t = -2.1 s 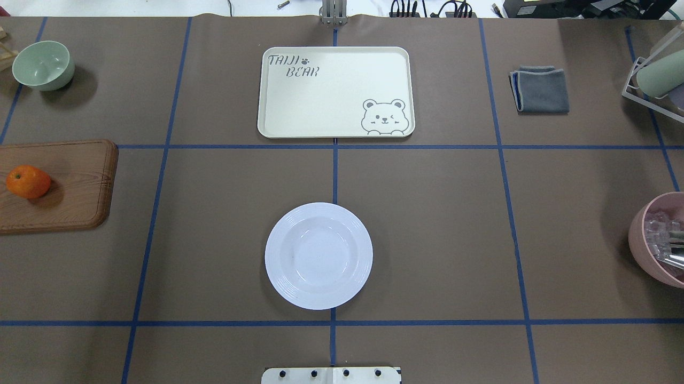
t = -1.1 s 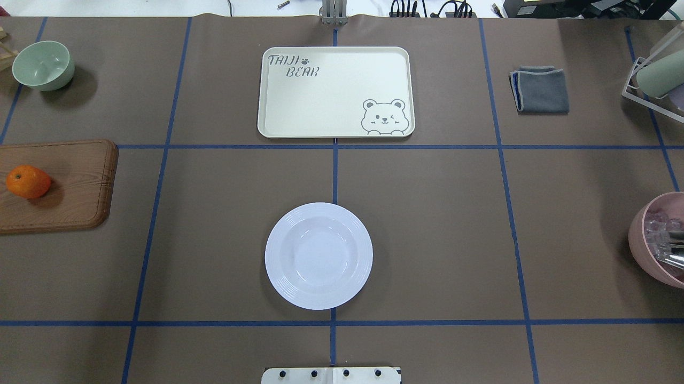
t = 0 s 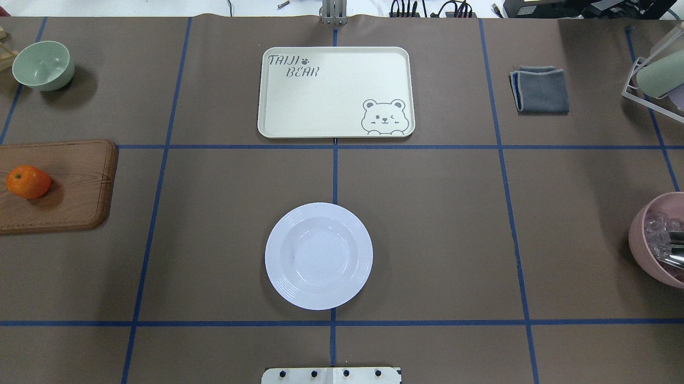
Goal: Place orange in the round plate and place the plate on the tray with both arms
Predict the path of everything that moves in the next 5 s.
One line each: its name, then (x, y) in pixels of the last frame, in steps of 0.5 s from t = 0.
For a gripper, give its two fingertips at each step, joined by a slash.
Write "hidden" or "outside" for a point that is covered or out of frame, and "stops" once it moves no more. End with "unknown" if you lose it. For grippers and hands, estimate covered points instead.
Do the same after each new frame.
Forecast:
orange: (28, 182) (28, 182) (28, 182) (28, 182) (28, 182) (28, 182) (35, 178) (53, 164) (138, 161) (232, 199) (299, 238)
robot's left gripper: outside outside outside outside/(19, 177) outside/(29, 183) (6, 182)/(42, 189) (21, 180)/(50, 186) (51, 161)/(82, 163) (133, 164)/(165, 161) (244, 212)/(278, 204) (291, 247)/(323, 240)
robot's right gripper: outside (627, 125)/(665, 124) (594, 139)/(633, 141) (582, 144)/(621, 146) (579, 146)/(618, 148) (579, 147)/(617, 149) (577, 146)/(616, 148) (566, 144)/(603, 147) (536, 141)/(570, 153) (515, 146)/(548, 161) (509, 147)/(541, 162)

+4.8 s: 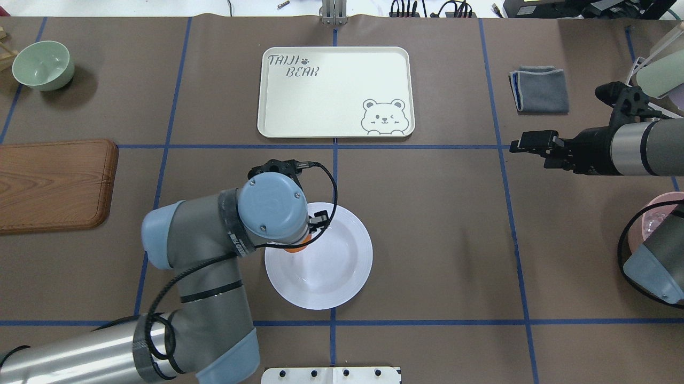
orange: (295, 236) (304, 242) (313, 248) (321, 253) stops
robot's left gripper: (278, 239)/(310, 232) (302, 251)/(334, 244) (302, 251)/(343, 242) (283, 229)/(327, 221) (177, 154)/(224, 154) (60, 113)/(110, 120) outside outside outside outside outside
robot's right gripper: (511, 147)/(544, 162) (506, 147)/(539, 161) (501, 145)/(533, 160) (493, 143)/(523, 162) (460, 161)/(487, 183) (418, 201)/(443, 224) (397, 242)/(420, 265) (372, 265)/(394, 288) (351, 271)/(374, 292) (347, 273)/(366, 289) (344, 270)/(360, 284)

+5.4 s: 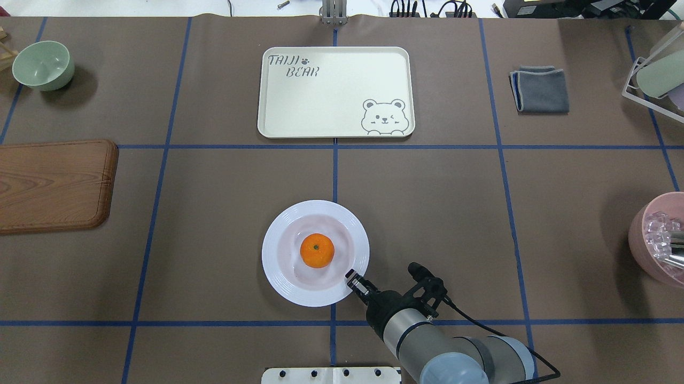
orange: (316, 251) (313, 239) (304, 223) (290, 199) (289, 153) (306, 97) (323, 60) (327, 60) (328, 66) stops
white round plate: (315, 253) (315, 244) (311, 233) (302, 210) (299, 165) (312, 108) (326, 68) (328, 68) (327, 75) stops
robot's right gripper: (350, 272)/(355, 276) (350, 260)/(355, 264) (347, 242)/(348, 244) (337, 218)/(338, 220) (335, 177)/(336, 179) (341, 118)/(342, 120) (349, 80)/(349, 82) (349, 83)/(349, 85) (334, 89)/(343, 109) (325, 109)/(356, 130) (361, 119)/(400, 127)

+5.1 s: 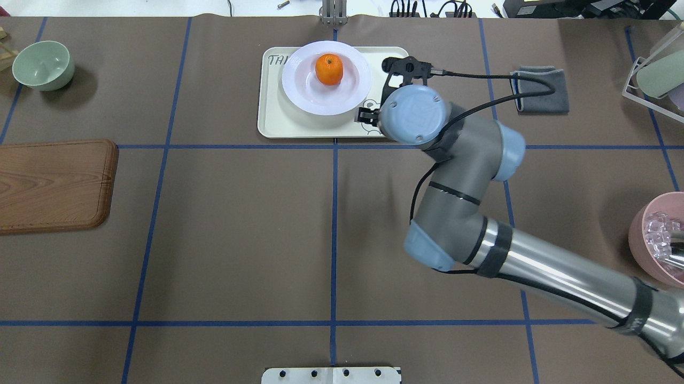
robot's right gripper: (373, 118)/(413, 123) (485, 92)/(529, 83) (638, 96)/(681, 77) outside outside outside outside outside stops

